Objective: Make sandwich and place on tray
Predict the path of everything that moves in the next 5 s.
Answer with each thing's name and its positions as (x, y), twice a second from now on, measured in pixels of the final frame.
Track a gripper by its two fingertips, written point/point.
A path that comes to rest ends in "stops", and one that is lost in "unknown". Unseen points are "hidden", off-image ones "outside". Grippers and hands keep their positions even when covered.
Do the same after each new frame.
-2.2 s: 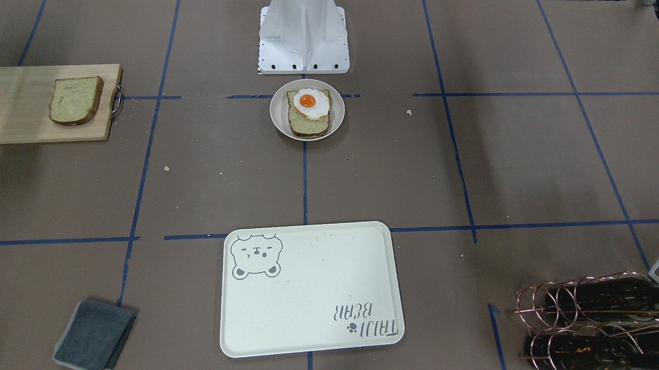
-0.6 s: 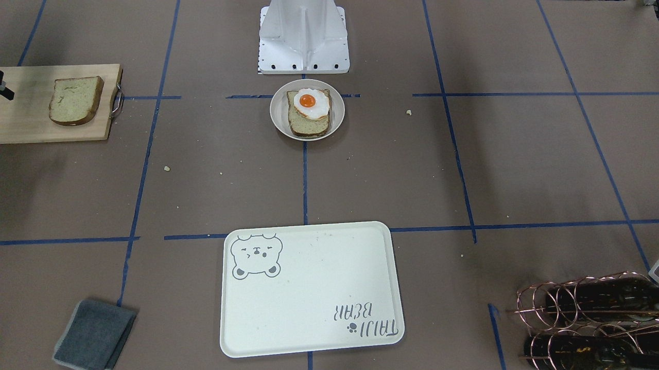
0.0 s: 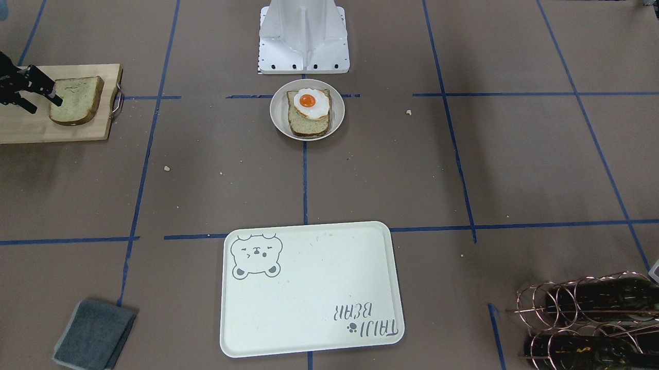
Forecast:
plain bread slice: (76, 100) (77, 100) (78, 100) (87, 97) (110, 90) (164, 93) (232, 102) (276, 99) (309, 96) (309, 100) (310, 104)
left gripper: (61, 103)/(35, 111) (62, 104)/(44, 111) (62, 105)/(52, 110) (71, 102)/(66, 106) (91, 93)/(87, 97) (145, 97)/(141, 101) (214, 107)/(210, 111) (260, 102)/(256, 107) (294, 99)/(287, 105) (289, 106)/(271, 114) (285, 113)/(254, 124)

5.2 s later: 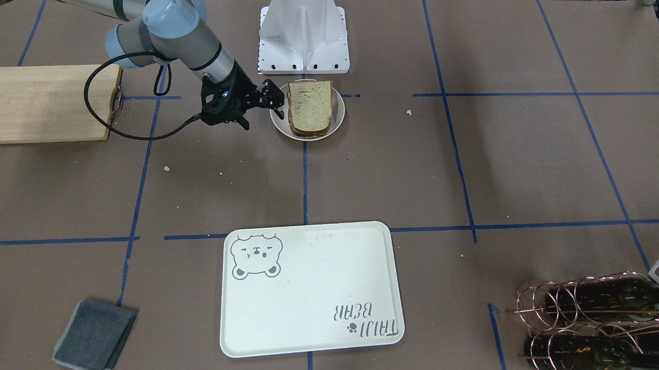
plain bread slice: (310, 106) (310, 106) (310, 106) (310, 106) (310, 106) (310, 106) (310, 106) (307, 107) (303, 108) (309, 176) (315, 250)
round white plate: (307, 110) (307, 110) (307, 110) (307, 110) (307, 110) (307, 110) (307, 110) (304, 109) (301, 108) (307, 175) (314, 247)
egg-topped bread slice: (309, 113) (309, 113) (309, 113) (309, 113) (309, 113) (309, 113) (309, 113) (307, 113) (303, 112) (308, 179) (314, 252)
right gripper: outside outside outside (508, 101)/(542, 125) (424, 112)/(451, 125) (346, 121)/(369, 125) (339, 116)/(357, 119) (336, 111)/(348, 114) (335, 107)/(339, 109) (345, 170)/(349, 172) (355, 238)/(360, 240)

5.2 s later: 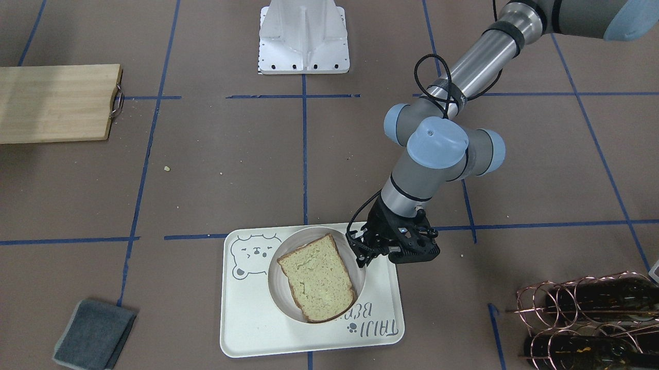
round white plate: (316, 274) (314, 284) stops
right gripper: (359, 264)/(364, 266) (357, 274)/(362, 275) (354, 266)/(386, 268) outside outside outside outside outside outside outside outside

